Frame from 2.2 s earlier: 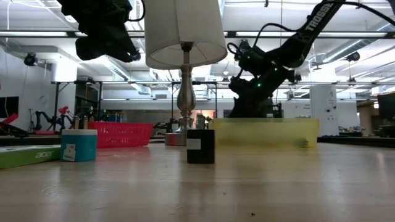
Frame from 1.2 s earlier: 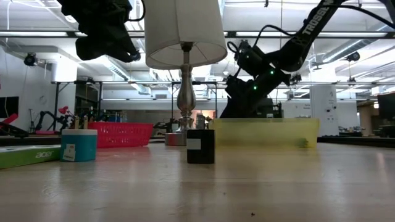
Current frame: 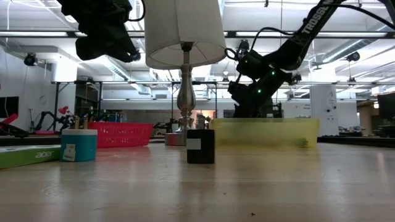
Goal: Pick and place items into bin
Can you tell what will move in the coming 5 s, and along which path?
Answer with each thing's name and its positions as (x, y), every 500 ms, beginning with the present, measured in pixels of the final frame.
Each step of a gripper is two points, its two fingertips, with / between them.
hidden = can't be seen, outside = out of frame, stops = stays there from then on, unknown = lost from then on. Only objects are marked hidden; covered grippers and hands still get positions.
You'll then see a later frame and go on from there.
left gripper: (130, 61)/(137, 56) (128, 60)/(135, 54) (127, 60)/(133, 52) (127, 60)/(133, 51) (127, 60)/(133, 51) (133, 65)/(139, 58) (115, 89)/(122, 80) (86, 93)/(97, 83) (58, 97)/(73, 86) (25, 129)/(51, 121) (16, 148)/(50, 144)
right gripper: (230, 130)/(236, 133) (237, 131)/(243, 133) (245, 132)/(251, 134) (253, 131)/(258, 133) (287, 121)/(291, 121) (280, 100)/(283, 101) (296, 91)/(299, 94) (294, 90)/(297, 93) stops

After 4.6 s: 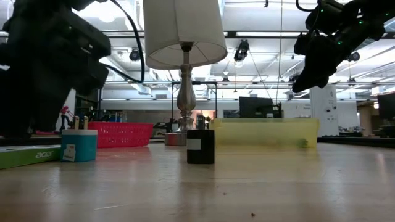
green and white Acer box: (26, 156) (26, 156) (25, 156) (25, 156) (23, 147) (48, 99) (128, 17) hidden hidden hidden hidden
left gripper: (19, 137)/(47, 130) (15, 150)/(51, 147) (19, 154)/(51, 155) (19, 154)/(37, 159) (0, 147)/(4, 152) (0, 109)/(2, 112) outside outside outside outside outside
right gripper: (293, 89)/(295, 93) (293, 89)/(295, 93) (293, 89)/(295, 93) (293, 89)/(295, 93) (293, 89)/(295, 93) (292, 89)/(295, 92) (290, 78)/(293, 79) (277, 24)/(287, 12) (267, 3)/(278, 1) outside outside

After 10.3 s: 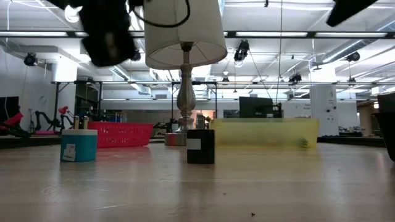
teal plug adapter: (79, 144) (79, 144) (79, 144) (79, 144) (79, 144) (79, 144) (96, 124) (114, 98) (109, 107) (105, 117) hidden
left gripper: (111, 65)/(131, 57) (96, 81)/(120, 77) (82, 96)/(109, 97) (67, 118)/(99, 120) (54, 160)/(91, 154) (72, 152)/(97, 148) (100, 127)/(110, 122) (121, 100)/(124, 97) (117, 108)/(119, 105) (113, 116)/(116, 112) (115, 109)/(122, 104)
right gripper: (327, 22)/(331, 26) (321, 28)/(325, 32) (314, 33)/(318, 37) (309, 38)/(313, 42) (307, 40)/(310, 44) stops

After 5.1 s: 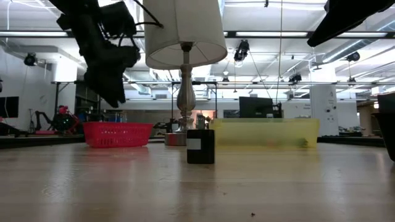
black plug adapter: (201, 146) (201, 146) (201, 146) (199, 145) (193, 145) (177, 138) (133, 108) hidden hidden hidden hidden
left gripper: (116, 107)/(124, 102) (164, 52)/(173, 50) (190, 92)/(202, 91) (200, 125)/(210, 124) (195, 137)/(202, 134) (179, 140)/(184, 135) (133, 111)/(138, 107) (126, 110)/(131, 108) (119, 109)/(124, 108) (123, 88)/(129, 87) (127, 47)/(134, 44)

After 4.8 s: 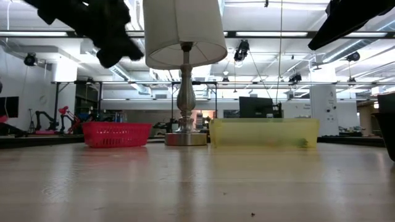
left gripper: (136, 59)/(143, 55) (115, 30)/(120, 26) (91, 24)/(96, 21) (92, 27)/(97, 24) (94, 30)/(98, 27) (94, 32)/(99, 29) (93, 31)/(97, 28) (93, 37)/(97, 34) (94, 44)/(99, 41) stops
right gripper: (309, 46)/(312, 50) (309, 46)/(313, 51) (288, 28)/(298, 40) (292, 30)/(299, 39) (296, 32)/(300, 38) (304, 30)/(305, 34) (319, 25)/(320, 29) (319, 36)/(320, 41) (315, 46)/(317, 51) (315, 51)/(316, 55) (315, 51)/(316, 55)

